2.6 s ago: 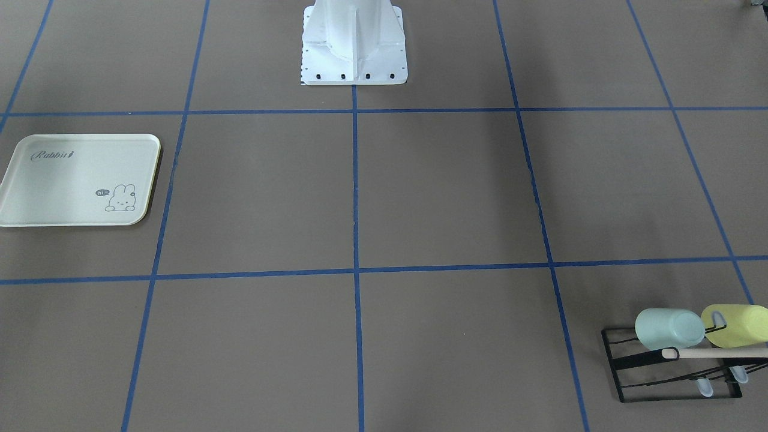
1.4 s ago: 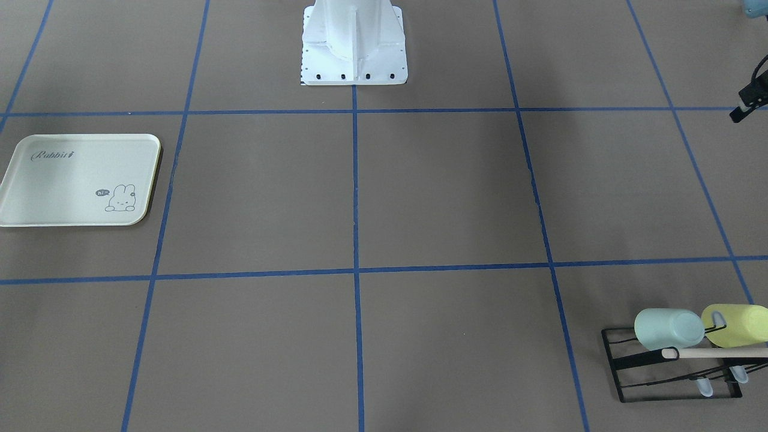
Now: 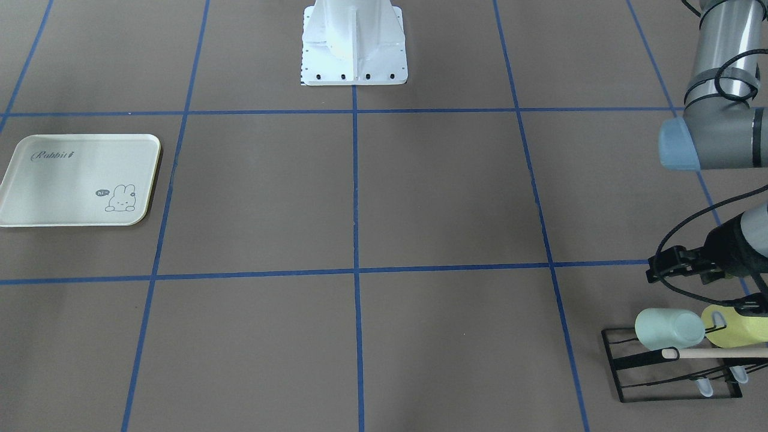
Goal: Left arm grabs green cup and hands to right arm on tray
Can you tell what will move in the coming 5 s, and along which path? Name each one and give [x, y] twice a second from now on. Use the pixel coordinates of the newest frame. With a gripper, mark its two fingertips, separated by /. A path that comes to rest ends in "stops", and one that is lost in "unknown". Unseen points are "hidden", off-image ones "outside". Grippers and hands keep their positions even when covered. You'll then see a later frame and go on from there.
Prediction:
pale green cup: [670, 329] [670, 329] [669, 334] [668, 341] [667, 349] [667, 347] [666, 344] stops
robot's left gripper: [699, 279]/[650, 278] [691, 294]/[641, 293] [695, 313]/[643, 313] [689, 318]/[646, 317] [677, 322]/[660, 322] [694, 324]/[660, 324] [708, 324]/[654, 325] [706, 327]/[652, 329] [702, 329]/[649, 331] [693, 329]/[640, 332] [695, 329]/[642, 332]

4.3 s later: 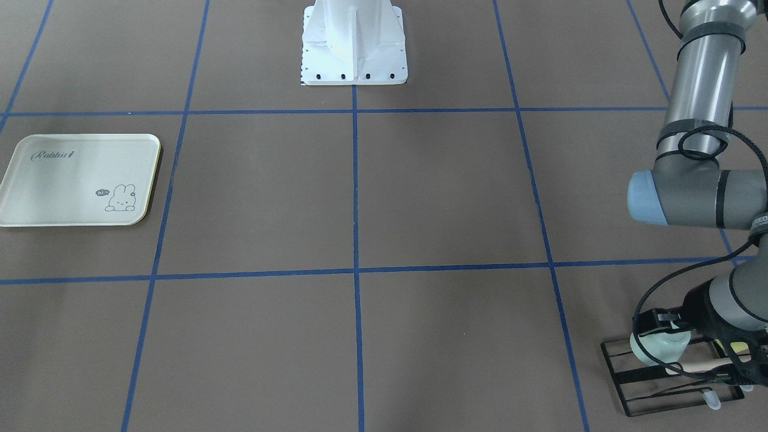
pale green cup: [662, 343] [662, 342] [661, 341] [660, 339] [678, 311] [685, 277] [629, 205] [551, 175] [472, 145] [432, 103] [397, 60]
robot's left gripper: [694, 329]/[641, 331] [694, 329]/[641, 332] [695, 329]/[642, 332] [688, 330]/[644, 333] [710, 321]/[672, 324] [720, 259]/[680, 262] [656, 187]/[622, 190] [534, 147]/[505, 149] [487, 127]/[462, 125] [461, 107]/[443, 101] [415, 53]/[409, 37]
robot's right gripper: outside outside outside outside outside outside [17, 199]/outside [122, 203]/[84, 209] [197, 158]/[173, 169] [247, 103]/[232, 124] [294, 69]/[286, 93]

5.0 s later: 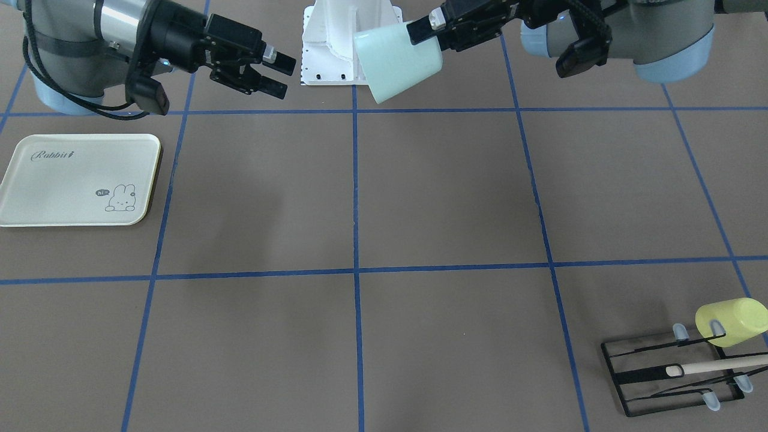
pale green cup: [397, 60] [382, 42] [367, 24] [351, 11] [333, 6] [319, 3] [314, 3] [309, 3] [299, 2] [266, 25] [208, 87]
robot's left gripper: [415, 53]/[409, 37] [406, 19]/[403, 8] [397, 7]/outside outside outside outside outside outside outside outside [393, 30]/[388, 8]
robot's right gripper: [294, 69]/[286, 93] [317, 28]/[318, 54] [295, 25]/[307, 54] [294, 12]/[310, 41] [290, 6]/[308, 34] [290, 1]/[307, 27] outside/[303, 13] outside/[294, 2] [289, 0]/[290, 2] [258, 20]/[260, 21] [211, 107]/[212, 108]

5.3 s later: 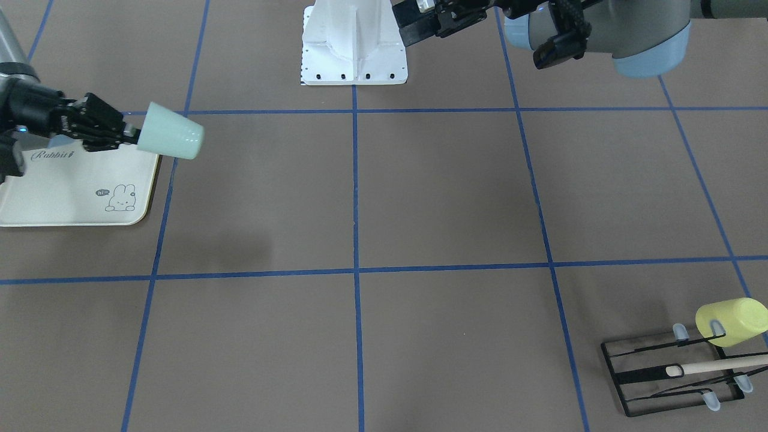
pale green cup: [170, 132] [85, 157] [11, 180] [19, 179] [28, 179] [44, 174] [62, 166] stops
robot's left gripper: [400, 40]/[395, 19] [402, 53]/[396, 36] [398, 56]/[391, 42] [397, 59]/[389, 47] [396, 63]/[388, 52] [395, 68]/[387, 59] [394, 78]/[383, 71] [420, 112]/[397, 112] [552, 166]/[518, 168] [711, 191]/[655, 188] outside/[758, 152]
robot's right gripper: [149, 142]/[149, 143] [36, 158]/[36, 159] outside outside outside [34, 167]/[33, 167] [50, 163]/[41, 165] [40, 155]/[0, 162] outside outside outside

